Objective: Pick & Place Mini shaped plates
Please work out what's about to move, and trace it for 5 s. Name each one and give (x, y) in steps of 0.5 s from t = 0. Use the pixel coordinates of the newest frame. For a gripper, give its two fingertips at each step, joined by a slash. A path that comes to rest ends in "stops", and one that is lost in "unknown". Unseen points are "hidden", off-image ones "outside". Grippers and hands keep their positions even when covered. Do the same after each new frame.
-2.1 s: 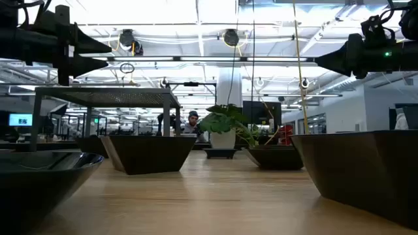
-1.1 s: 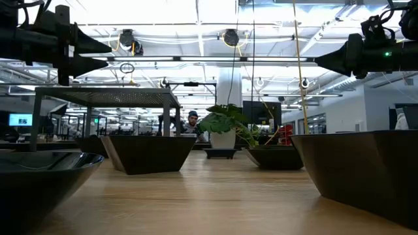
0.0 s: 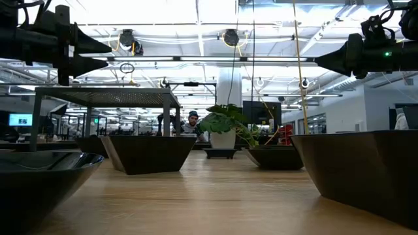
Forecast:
robot's left gripper: (109, 62)/(112, 49) (109, 62)/(112, 49) (109, 63)/(112, 49) (109, 62)/(112, 49) (109, 62)/(112, 49) (109, 62)/(112, 49) (109, 62)/(112, 49) (109, 62)/(112, 49) (109, 61)/(112, 49) (109, 59)/(111, 44) (111, 39)/(111, 26)

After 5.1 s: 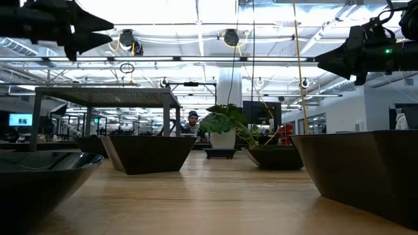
black hexagonal bowl: (98, 147) (98, 147) (98, 147) (98, 147) (131, 117) (149, 68) (109, 70) (89, 84) stops
robot's left gripper: (114, 38)/(114, 26) (135, 77)/(131, 73) (117, 130)/(103, 135) (111, 149)/(107, 155) (135, 130)/(135, 131) (169, 54)/(170, 54) (101, 80)/(101, 80) (99, 93)/(99, 93) (93, 81)/(99, 83) (118, 69)/(124, 65) (29, 93)/(33, 91)

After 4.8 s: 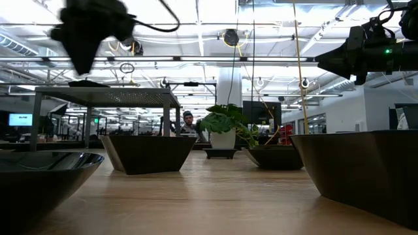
small black square plate: (1, 155) (1, 155) (1, 155) (1, 155) (26, 132) (96, 84) (139, 73) (128, 89) (125, 89) hidden hidden
robot's left gripper: (75, 78)/(81, 76) outside outside outside outside (107, 62)/(107, 62) (145, 79)/(145, 79) (126, 93)/(126, 93) (125, 92)/(127, 93) (136, 61)/(141, 58) (137, 54)/(132, 44)

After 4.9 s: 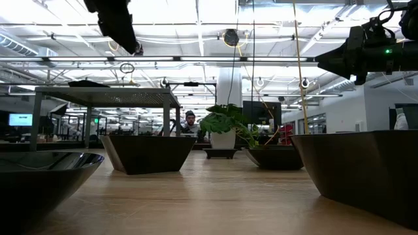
glossy black oval dish: (34, 186) (34, 186) (34, 186) (34, 185) (33, 152) (90, 77) (174, 48) (161, 69) (152, 81) (151, 87) (151, 88)
robot's left gripper: (136, 54)/(135, 45) (95, 91)/(62, 89) (58, 123)/(8, 112) (43, 182)/outside (6, 180)/(2, 180) (107, 38)/(106, 36) (171, 49)/(171, 49) (152, 68)/(152, 68) (141, 72)/(142, 72) (143, 82)/(145, 81) (144, 69)/(154, 67)

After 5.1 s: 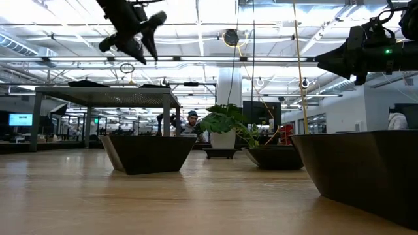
black hexagonal bowl: (148, 154) (148, 154) (148, 154) (148, 154) (160, 135) (145, 113) (121, 90) (98, 68) (89, 75) (85, 80) (85, 85)
robot's left gripper: (148, 63)/(158, 59) (137, 42)/(141, 26) (109, 106)/(78, 109) (132, 143)/(107, 160) (136, 153)/(135, 154) (193, 56)/(193, 55) (153, 50)/(153, 50) (112, 69)/(112, 69) (102, 74)/(102, 74) (98, 75)/(104, 78) (112, 68)/(119, 62)

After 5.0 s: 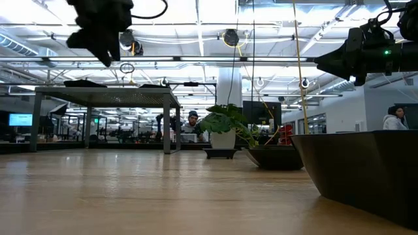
black footed square plate: hidden hidden hidden hidden hidden hidden hidden (24, 159) (55, 157) stops
robot's left gripper: (112, 68)/(119, 62) outside/(11, 66) outside outside outside outside outside (62, 165)/(71, 168) (57, 143)/(46, 146) (64, 145)/(42, 158) (60, 154)/(51, 160)

